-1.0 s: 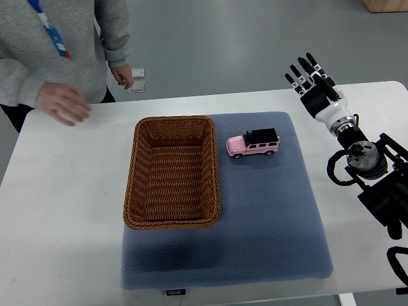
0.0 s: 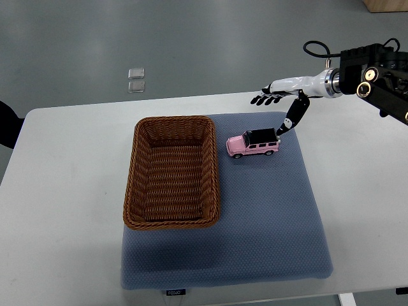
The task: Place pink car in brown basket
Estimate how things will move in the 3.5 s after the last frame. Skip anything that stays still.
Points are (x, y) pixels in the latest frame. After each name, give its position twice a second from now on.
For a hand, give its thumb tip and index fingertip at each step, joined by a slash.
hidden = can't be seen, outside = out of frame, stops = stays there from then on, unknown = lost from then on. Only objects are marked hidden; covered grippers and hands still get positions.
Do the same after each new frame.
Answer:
pink toy car: (253, 143) (253, 143) (254, 145) (242, 112) (207, 121) (168, 153) (173, 163) (171, 172)
robot hand: (279, 133)/(257, 104) (272, 150)/(250, 123) (268, 156)/(251, 138) (260, 120)/(241, 102) (225, 128)/(205, 109) (183, 159)/(164, 140) (188, 168)/(169, 142) (190, 171)/(166, 138)

